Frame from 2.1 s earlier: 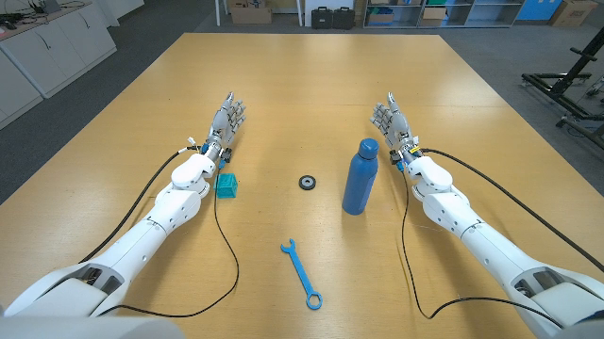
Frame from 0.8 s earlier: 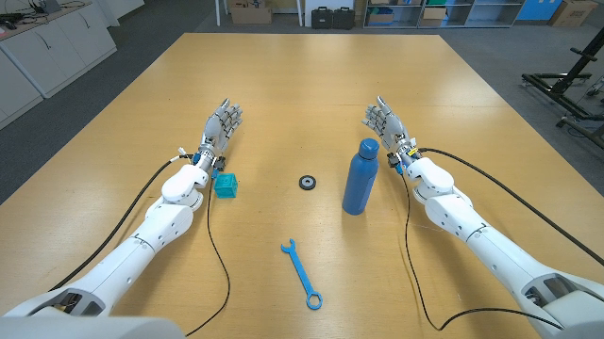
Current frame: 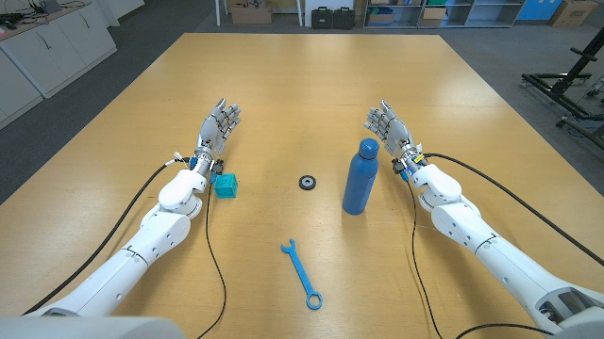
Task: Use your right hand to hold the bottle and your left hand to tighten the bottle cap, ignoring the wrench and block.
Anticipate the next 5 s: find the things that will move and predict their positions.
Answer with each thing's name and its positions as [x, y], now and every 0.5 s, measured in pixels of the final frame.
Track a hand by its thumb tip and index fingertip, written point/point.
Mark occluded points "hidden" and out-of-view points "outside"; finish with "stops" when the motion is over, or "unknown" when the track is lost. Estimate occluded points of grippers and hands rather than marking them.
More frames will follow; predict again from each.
right robot hand: [383, 100]/[371, 108] [387, 104]/[373, 111] [389, 108]/[376, 114] [390, 112]/[377, 118] [391, 116]/[378, 122] [393, 119]/[378, 124] [393, 121]/[378, 126] [396, 127]/[381, 131] [391, 140]/[385, 135] [383, 156]/[391, 137] [382, 164]/[393, 142]

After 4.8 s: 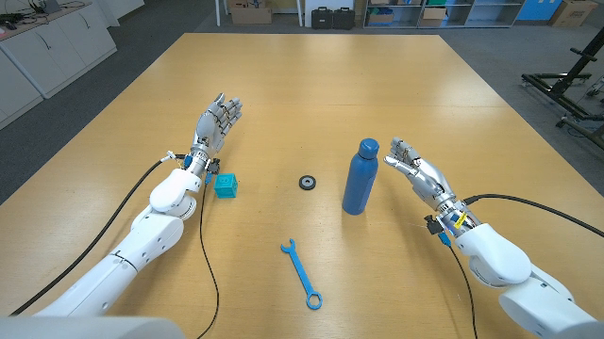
left robot hand: [223, 93]/[237, 99] [224, 92]/[239, 98] [226, 90]/[240, 96] [226, 87]/[242, 93] [229, 83]/[245, 91] [234, 82]/[250, 91] [235, 83]/[250, 91] [233, 83]/[249, 91] [235, 83]/[249, 92] [235, 84]/[249, 93] [232, 87]/[246, 95]
right robot hand: [385, 159]/[394, 138] [377, 172]/[391, 147] [371, 184]/[389, 155] [369, 192]/[389, 160] [367, 200]/[388, 166] [364, 202]/[386, 168] [359, 196]/[381, 164] [354, 190]/[377, 160] [349, 189]/[373, 163] [343, 189]/[367, 169] [338, 190]/[360, 173]

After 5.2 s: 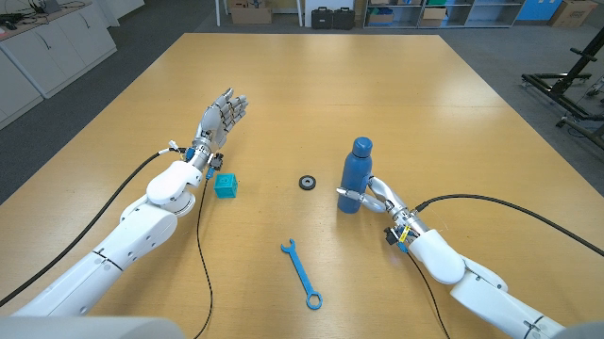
blue water bottle: [355, 176] [352, 173] [355, 167] [354, 162] [351, 151] [344, 136] [339, 128] [334, 126] [330, 127] [327, 129] [323, 133]
left robot hand: [231, 89]/[244, 96] [229, 89]/[244, 96] [228, 90]/[242, 98] [223, 91]/[237, 98] [216, 92]/[232, 98] [212, 93]/[228, 98] [214, 91]/[231, 95] [220, 92]/[235, 96] [223, 91]/[238, 94] [234, 91]/[243, 88] [246, 89]/[251, 83]
right robot hand: [337, 190]/[358, 173] [336, 187]/[355, 172] [338, 179]/[357, 167] [337, 175]/[356, 161] [333, 165]/[351, 150] [327, 152]/[345, 135] [322, 145]/[339, 128] [319, 144]/[334, 124] [318, 147]/[330, 124] [315, 149]/[327, 125] [313, 152]/[324, 127]

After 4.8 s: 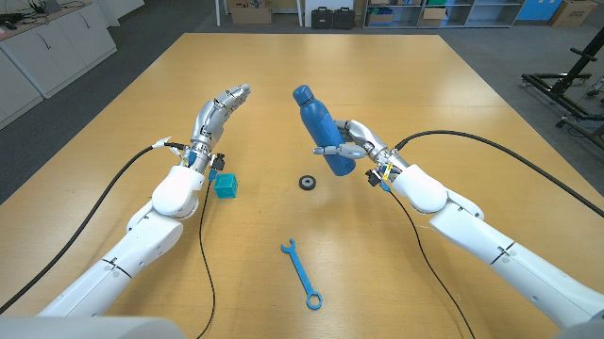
blue water bottle: [324, 132] [322, 136] [321, 140] [320, 142] [319, 143] [318, 145] [320, 149] [322, 150] [325, 151] stops
left robot hand: [243, 90]/[248, 86] [254, 85]/[256, 77] [262, 86]/[262, 77] [266, 91]/[267, 83] [271, 98]/[273, 91] [274, 100]/[277, 94] [280, 98]/[284, 93] [286, 102]/[292, 97] [292, 108]/[299, 102] [295, 111]/[304, 104] [295, 112]/[303, 104]
right robot hand: [313, 151]/[325, 126] [313, 155]/[322, 129] [312, 158]/[320, 133] [311, 159]/[319, 135] [309, 160]/[318, 136] [308, 162]/[317, 138] [310, 165]/[319, 142] [313, 167]/[321, 144] [315, 168]/[324, 145] stops

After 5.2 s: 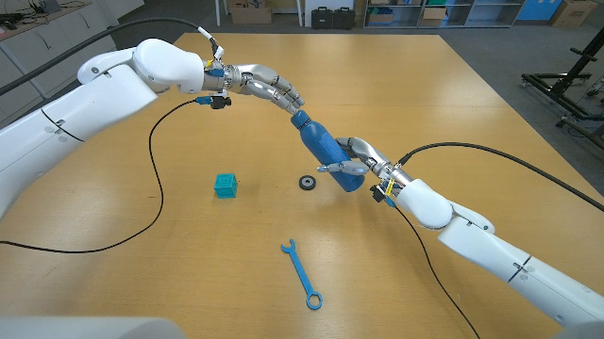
blue water bottle: [327, 152] [328, 152] [329, 152] [329, 151] [328, 149] [327, 147] [326, 147] [325, 145] [325, 142] [325, 139] [326, 137]
left robot hand: [294, 112]/[303, 104] [294, 116]/[303, 106] [294, 119]/[302, 109] [293, 122]/[301, 109] [293, 122]/[298, 108] [294, 122]/[298, 106] [299, 119]/[306, 103] [300, 117]/[310, 101] [296, 116]/[307, 98] [295, 115]/[307, 95] [292, 104]/[305, 89]
right robot hand: [317, 169]/[327, 145] [318, 169]/[327, 145] [319, 169]/[327, 145] [319, 168]/[327, 144] [318, 165]/[326, 142] [317, 163]/[325, 141] [314, 163]/[323, 142] [312, 161]/[321, 144] [312, 156]/[319, 150] [312, 151]/[318, 154] [314, 149]/[316, 151]

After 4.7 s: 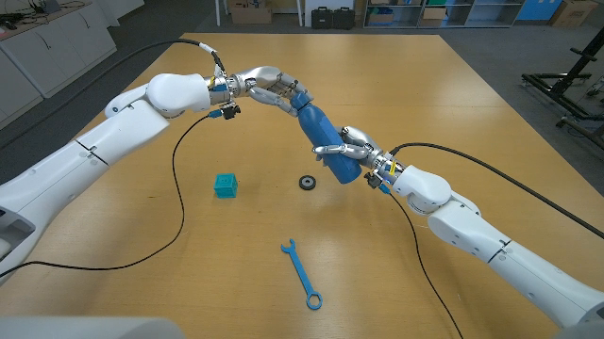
blue water bottle: [326, 139] [326, 135] [326, 136] [326, 138] [325, 140] [325, 141] [327, 139] [329, 137] [329, 137] [331, 136] [334, 131]
left robot hand: [296, 114]/[308, 93] [289, 98]/[303, 86] [289, 94]/[298, 82] [288, 93]/[294, 78] [286, 96]/[290, 77] [285, 99]/[288, 82] [289, 100]/[290, 88] [294, 102]/[292, 94] [298, 103]/[295, 94] [301, 101]/[298, 93] [304, 104]/[302, 95]
right robot hand: [312, 150]/[318, 155] [315, 149]/[315, 148] [316, 151]/[315, 148] [316, 152]/[315, 150] [314, 154]/[314, 151] [314, 154]/[313, 151] [316, 152]/[314, 149] [318, 150]/[316, 147] [318, 150]/[316, 148] [320, 149]/[318, 146] [324, 144]/[321, 141]

